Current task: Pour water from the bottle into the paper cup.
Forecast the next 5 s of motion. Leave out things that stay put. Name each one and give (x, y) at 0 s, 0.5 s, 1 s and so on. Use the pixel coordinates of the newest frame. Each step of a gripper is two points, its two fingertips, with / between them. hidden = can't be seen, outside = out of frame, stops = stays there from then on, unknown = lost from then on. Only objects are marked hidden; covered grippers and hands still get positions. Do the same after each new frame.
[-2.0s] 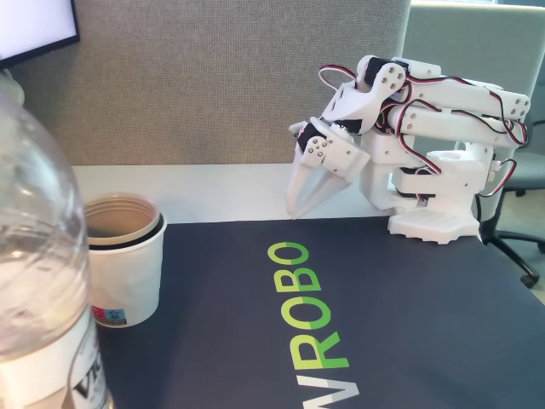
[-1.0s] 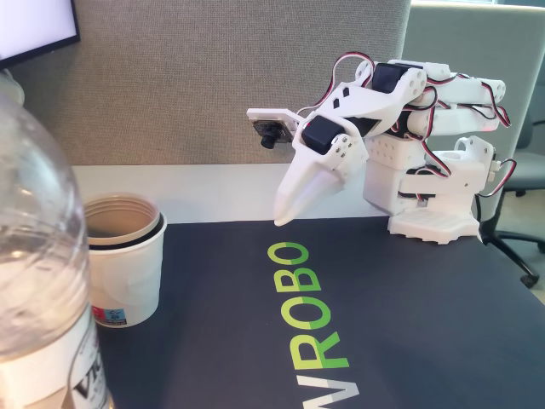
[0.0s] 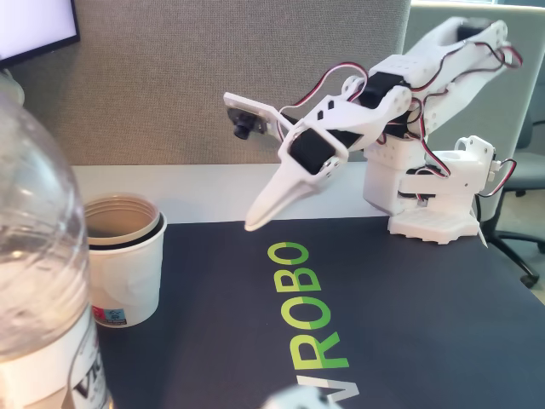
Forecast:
white paper cup stack: (118, 260) (118, 260) (118, 260) (118, 260) (109, 264) (94, 270) (79, 276) (105, 247) (131, 219) (141, 214) (140, 226)
left gripper: outside (207, 314)/(192, 407) (137, 291)/(103, 407) (65, 277)/(27, 407) outside outside outside outside outside outside outside
right gripper: (249, 229)/(246, 226) (219, 226)/(218, 223) (217, 230)/(213, 219) (182, 256)/(176, 215) (148, 276)/(139, 218) (120, 288)/(108, 227) (92, 299)/(77, 236) (116, 267)/(101, 213) (141, 234)/(126, 189) (153, 228)/(137, 185) (156, 239)/(137, 194)

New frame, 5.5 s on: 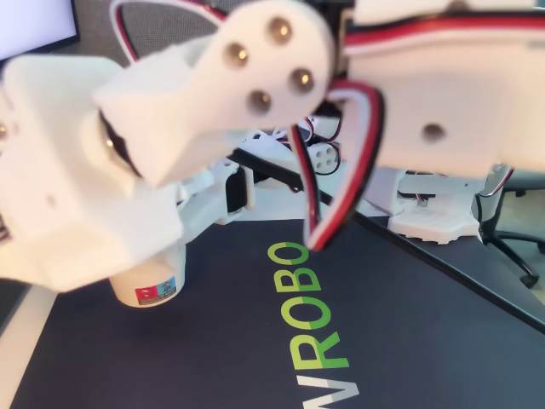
white paper cup stack: (139, 238) (136, 236) (133, 233) (134, 230) (145, 236) (155, 242) (154, 242) (146, 239) (138, 235) stops
right gripper: (159, 250)/(138, 203) (156, 248)/(135, 201) (152, 244)/(132, 198) (152, 241)/(132, 196) (165, 247)/(142, 201) (178, 252)/(152, 206) (177, 252)/(151, 206) (166, 248)/(143, 202) (156, 244)/(135, 199) stops

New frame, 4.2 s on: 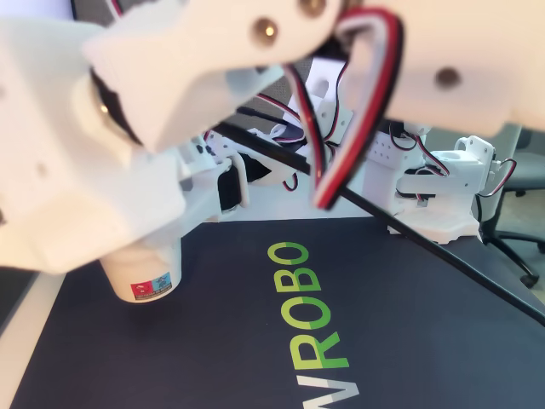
white paper cup stack: (135, 233) (137, 236) (140, 238) (142, 240) (143, 241) (145, 249) (145, 250) (145, 251) (144, 251) (141, 250) (138, 247)
right gripper: (152, 242)/(132, 198) (155, 244)/(134, 199) (159, 245)/(136, 201) (163, 247)/(138, 203) (164, 248)/(139, 204) (166, 262)/(141, 212) (166, 264)/(142, 213) (165, 264)/(141, 214) (163, 265)/(140, 215) (158, 262)/(136, 213) (154, 258)/(133, 211)

